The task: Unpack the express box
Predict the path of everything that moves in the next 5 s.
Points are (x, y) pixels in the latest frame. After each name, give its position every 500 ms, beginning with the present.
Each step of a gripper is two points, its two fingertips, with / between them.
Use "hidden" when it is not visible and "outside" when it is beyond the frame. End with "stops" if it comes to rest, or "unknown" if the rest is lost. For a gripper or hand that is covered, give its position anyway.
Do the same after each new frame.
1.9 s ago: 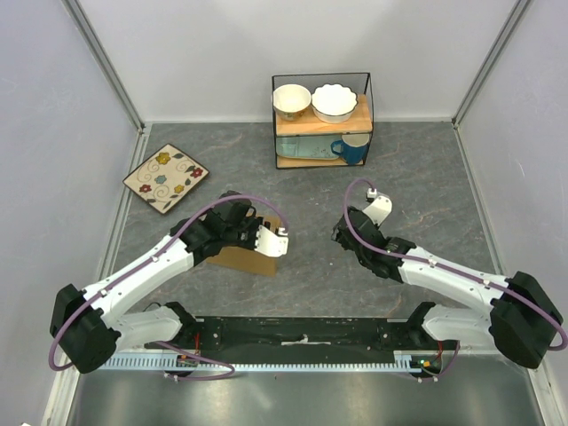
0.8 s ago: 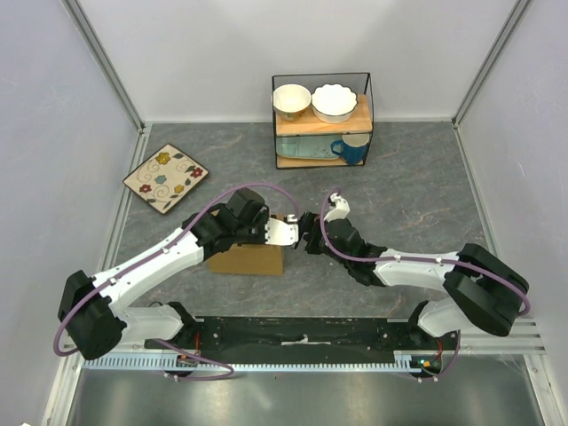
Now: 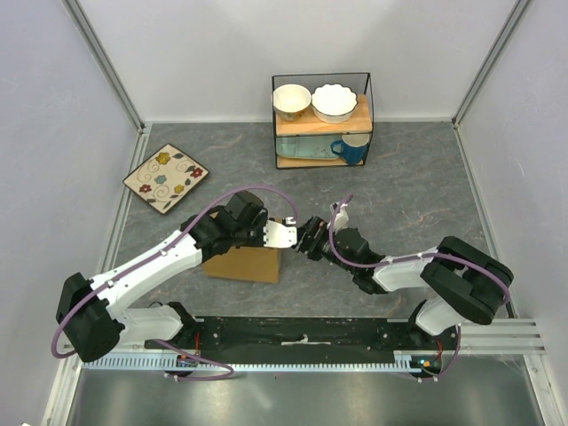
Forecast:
large cardboard shipping box: (243, 249) (244, 249) (243, 250) (239, 251) (240, 251) (237, 254) (237, 254) (237, 254) (235, 273) (240, 273) (245, 272)
small printed cardboard box: hidden hidden hidden hidden hidden hidden (237, 246) (237, 249) (237, 267) (241, 269) (246, 268)
robot's left gripper: (256, 227)/(256, 230) (257, 227)/(257, 230) (256, 227)/(256, 230) (251, 228)/(251, 231) (251, 224)/(252, 225) (251, 223)/(251, 223) (250, 225)/(250, 225) (252, 228)/(252, 228) (252, 243)/(252, 243) (260, 242)/(260, 242) (267, 243)/(267, 243)
robot's right gripper: (278, 237)/(291, 243) (283, 230)/(294, 236) (266, 239)/(279, 244) (260, 244)/(272, 248) (260, 253)/(274, 255) (267, 254)/(283, 255) (267, 254)/(283, 254) (274, 269)/(291, 260) (249, 283)/(263, 261) (238, 295)/(251, 266) (231, 291)/(241, 260)

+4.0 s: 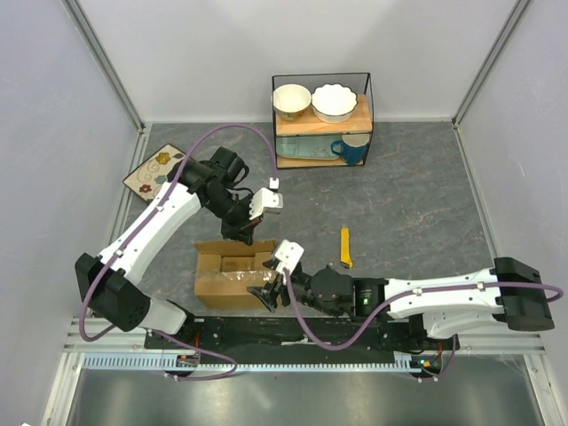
large cardboard shipping box: (235, 274) (240, 273) (246, 272) (251, 271) (249, 271) (245, 271) (244, 264) (247, 256) (251, 246) (255, 239) (254, 246)
small printed cardboard box: (237, 269) (242, 269) (246, 268) (251, 268) (249, 268) (246, 268) hidden hidden hidden (257, 240) (255, 247)
robot's left gripper: (252, 243)/(252, 243) (260, 242)/(260, 242) (268, 244)/(268, 244) (269, 246)/(269, 246) (266, 246)/(266, 246) (260, 249)/(260, 249) (258, 247)/(258, 247) (256, 236)/(256, 236) (254, 233)/(254, 233) (261, 219)/(261, 219) (260, 226)/(260, 226)
robot's right gripper: (248, 286)/(262, 263) (238, 293)/(251, 265) (231, 291)/(241, 260) (241, 295)/(247, 268) (242, 290)/(243, 286) (240, 288)/(240, 288) (239, 318)/(244, 302) (252, 324)/(261, 298) (259, 254)/(274, 235) (254, 262)/(268, 249) (265, 257)/(287, 246)

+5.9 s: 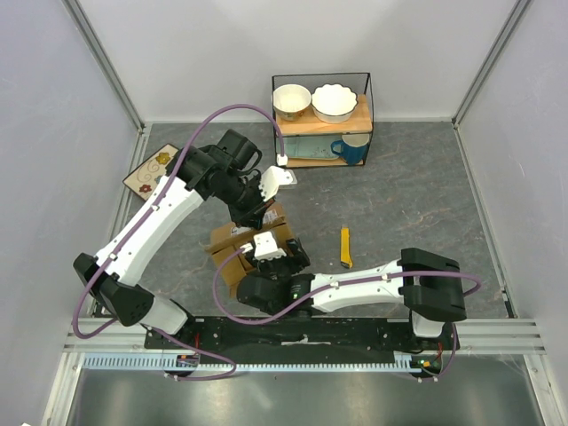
large cardboard shipping box: (254, 248) (260, 243) (265, 243) (258, 248) (252, 252) (252, 253) (254, 254) (253, 258) (252, 259) (252, 258) (246, 257)
small printed cardboard box: (257, 250) (262, 249) (266, 248) (259, 252) (253, 256) (252, 259) (254, 261) (254, 264) (252, 266) (252, 266) (250, 274)
robot's left gripper: (262, 227)/(262, 227) (265, 227)/(265, 227) (271, 227)/(271, 227) (262, 233)/(262, 233) (261, 237)/(261, 237) (264, 238)/(264, 238) (266, 240)/(266, 240) (264, 247)/(264, 247) (264, 247)/(264, 247) (263, 247)/(263, 247) (260, 252)/(260, 252)
robot's right gripper: (272, 243)/(297, 236) (283, 239)/(300, 236) (291, 238)/(309, 236) (316, 230)/(322, 229) (292, 242)/(299, 239) (247, 281)/(248, 275) (247, 289)/(247, 279) (252, 282)/(253, 276) (255, 287)/(255, 285) (252, 281)/(252, 281) (251, 280)/(251, 280)

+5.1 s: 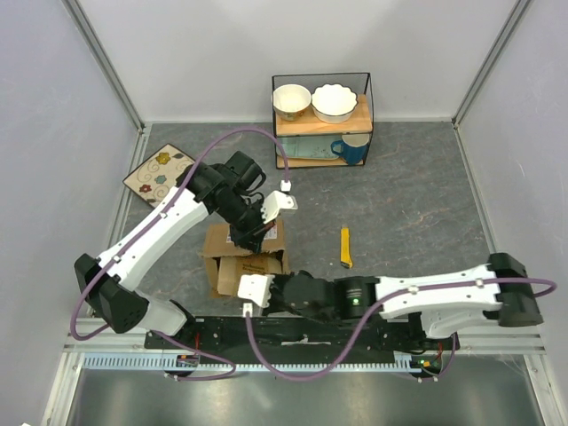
large cardboard shipping box: (245, 256) (229, 245) (240, 244) (251, 251) (265, 251) (269, 255) (267, 266) (265, 276) (269, 283) (268, 284) (265, 285)
small printed cardboard box: (249, 275) (292, 246) (374, 205) (370, 234) (369, 239) stops
small printed cardboard box: hidden hidden (240, 237) (251, 245) (267, 246) hidden hidden hidden (271, 280) (269, 280) (265, 278)
robot's left gripper: (259, 251)/(259, 251) (244, 239)/(244, 239) (253, 223)/(253, 223) (265, 232)/(265, 232) (271, 231)/(271, 231) (278, 231)/(278, 231) (279, 236)/(279, 236) (277, 241)/(277, 241) (277, 243)/(277, 243) stops
robot's right gripper: (253, 280)/(253, 280) (295, 259)/(295, 259) (361, 204)/(361, 204) (368, 222)/(373, 221) (332, 218)/(343, 212) (269, 247)/(274, 237) (262, 276)/(263, 264) (268, 297)/(267, 282) (267, 311)/(265, 296) (263, 313)/(263, 312) (259, 300)/(259, 300)

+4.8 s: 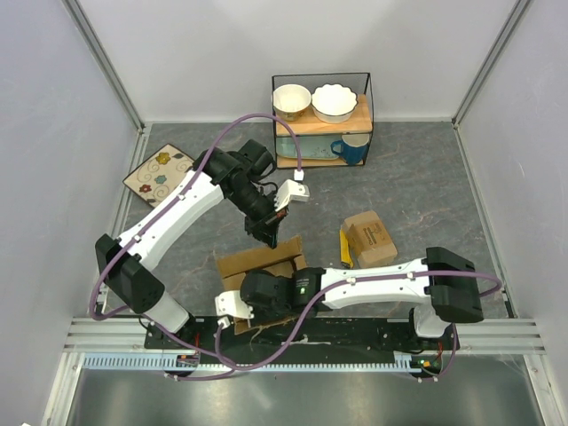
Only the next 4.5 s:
large cardboard shipping box: (266, 284) (261, 288) (255, 293) (249, 289) (249, 262) (254, 251) stops
small printed cardboard box: (267, 280) (259, 276) (251, 271) (255, 256) (300, 210) (348, 172) (368, 182) (376, 214) (381, 230) (383, 229)
robot's left gripper: (276, 246)/(276, 246) (270, 246)/(270, 246) (264, 250)/(264, 250) (255, 249)/(255, 249) (248, 211)/(248, 211) (258, 217)/(258, 217) (263, 221)/(263, 221) (259, 225)/(260, 226) (264, 208)/(271, 220) (249, 185)/(264, 210)
robot's right gripper: (261, 307)/(261, 307) (257, 283)/(257, 283) (259, 274)/(259, 274) (270, 250)/(270, 250) (311, 216)/(311, 216) (354, 182)/(354, 182) (368, 194)/(368, 194) (373, 210)/(373, 210) (362, 222)/(371, 217) (335, 202)/(365, 190)

